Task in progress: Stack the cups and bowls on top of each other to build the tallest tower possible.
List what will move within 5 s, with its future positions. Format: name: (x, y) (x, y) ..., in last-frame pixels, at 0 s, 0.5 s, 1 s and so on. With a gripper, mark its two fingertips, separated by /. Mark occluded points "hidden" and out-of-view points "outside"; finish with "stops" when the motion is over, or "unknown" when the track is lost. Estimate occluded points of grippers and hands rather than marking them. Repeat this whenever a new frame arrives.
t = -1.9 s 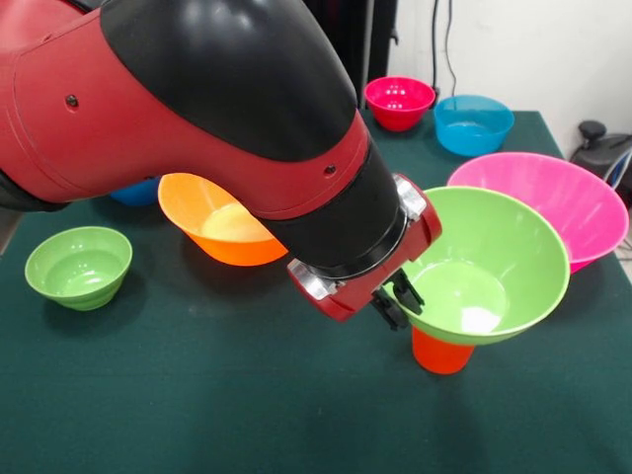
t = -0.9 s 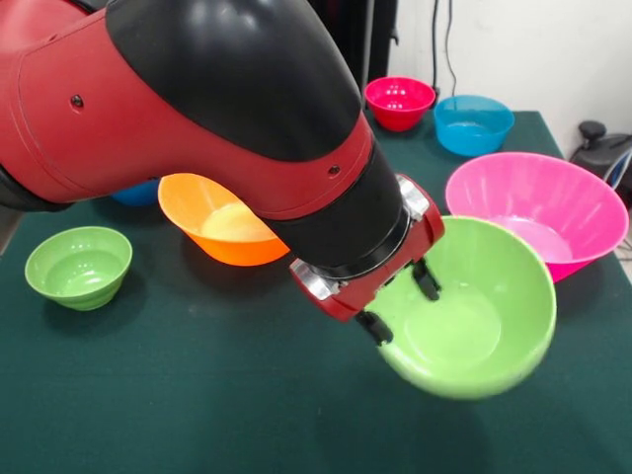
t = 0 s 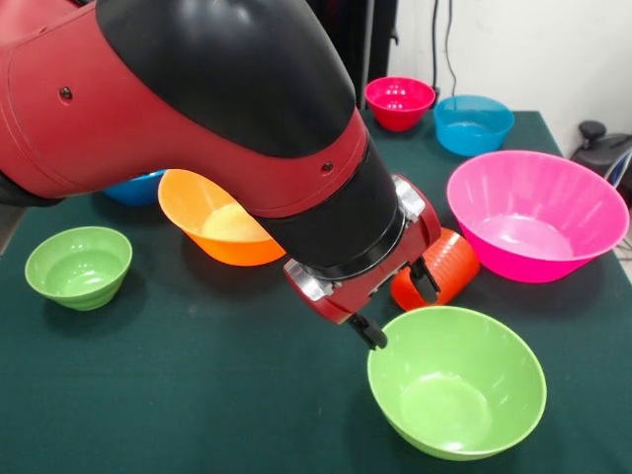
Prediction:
orange ribbed cup: (436, 271) (400, 261) hidden hidden (335, 238) stops
robot gripper: (380, 347)/(433, 299) (377, 349)/(433, 296) (369, 356)/(425, 309) (359, 368)/(417, 323) (339, 374)/(398, 332) (321, 378)/(382, 338) (318, 379)/(378, 340) (317, 340)/(372, 300) (347, 278)/(396, 237) (429, 229)/(485, 194) (484, 224)/(543, 200)

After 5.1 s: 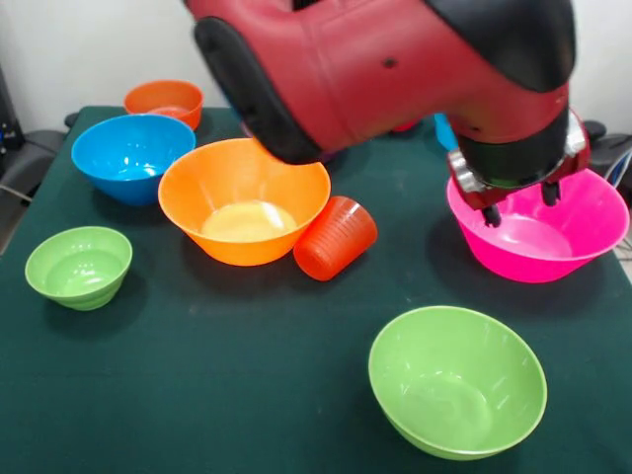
large pink bowl: (538, 216) (538, 216) (538, 216) (537, 215) (536, 211) (522, 210) (530, 211) (557, 226) (555, 224) (536, 198) (574, 175)
robot gripper: (494, 225)/(552, 203) (488, 237)/(540, 219) (472, 245)/(519, 229) (458, 253)/(505, 237) (439, 269)/(485, 256) (428, 277)/(474, 265) (438, 272)/(478, 260) (474, 242)/(492, 231) (460, 224)/(479, 219) (436, 205)/(453, 200) (472, 173)/(496, 169)

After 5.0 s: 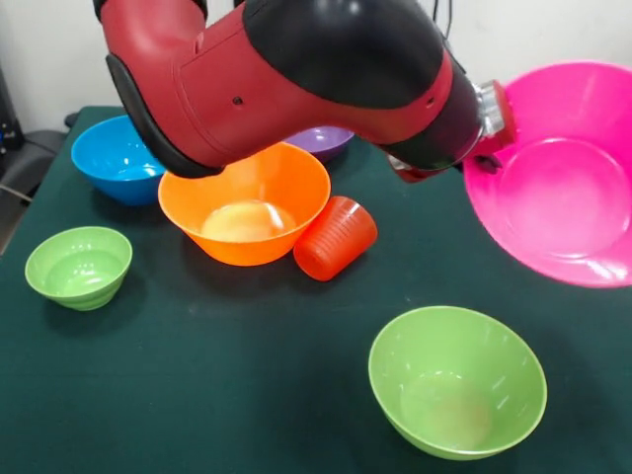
large pink bowl: (574, 175) (630, 160) (628, 206) (601, 230) (549, 229) (506, 259) (489, 303) (496, 326) (507, 331) (510, 318) (501, 320)
robot gripper: (472, 173)/(496, 169) (528, 166)/(554, 161) (532, 222)/(557, 214) (498, 282)/(521, 264) (454, 304)/(471, 273) (403, 335)/(421, 299) (370, 368)/(394, 331) (376, 389)/(401, 350) (382, 387)/(409, 350) (384, 369)/(412, 336) (379, 372)/(406, 341)

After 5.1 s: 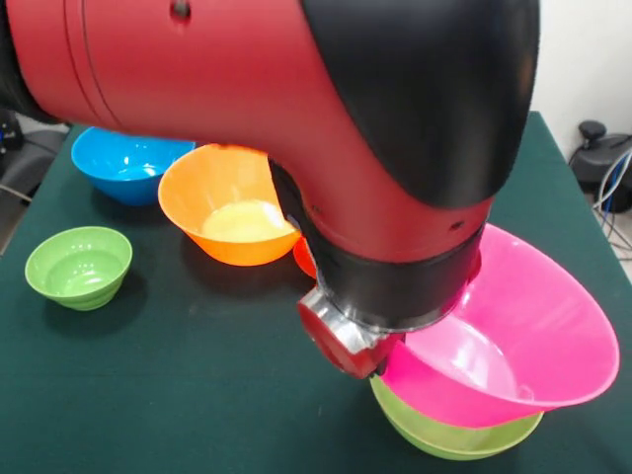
large pink bowl: (499, 321) (488, 354) (472, 349) (478, 329) (494, 307) (510, 297) (512, 296) (508, 314) (499, 354) (491, 367) (468, 360)
robot gripper: (378, 374)/(405, 344) (368, 400)/(393, 373) (355, 387)/(377, 366) (361, 364)/(382, 345) (374, 350)/(394, 331) (392, 343)/(412, 326) (395, 343)/(415, 327) (387, 360)/(408, 344) (376, 398)/(396, 381) (370, 410)/(390, 395) (354, 408)/(372, 394)

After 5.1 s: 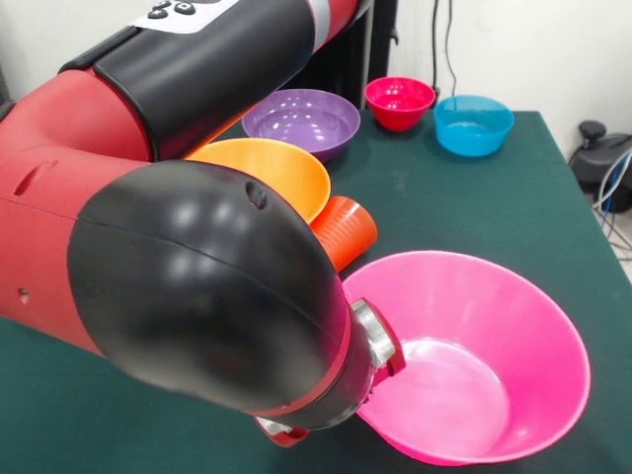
large pink bowl: (463, 358) (460, 348) (461, 325) (465, 309) (470, 303) (491, 297) (503, 306) (500, 334) (494, 363) (471, 353) (471, 353)
robot gripper: (350, 408)/(368, 393) (344, 379)/(363, 364) (341, 345)/(359, 330) (343, 331)/(360, 316) (348, 329)/(365, 314) (369, 331)/(387, 316) (381, 345)/(400, 330) (375, 366)/(399, 349) (367, 384)/(397, 363) (351, 400)/(405, 355) (350, 401)/(402, 356)

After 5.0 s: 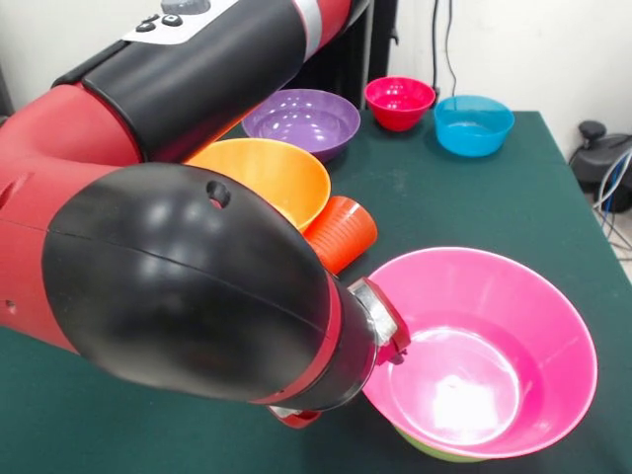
robot gripper: (350, 401)/(402, 356) (334, 402)/(385, 359) (316, 382)/(368, 339) (324, 326)/(379, 278) (332, 262)/(399, 208) (275, 286)/(356, 233) (277, 279)/(360, 222) (367, 174)/(439, 112) outside outside (336, 35)/(389, 27)

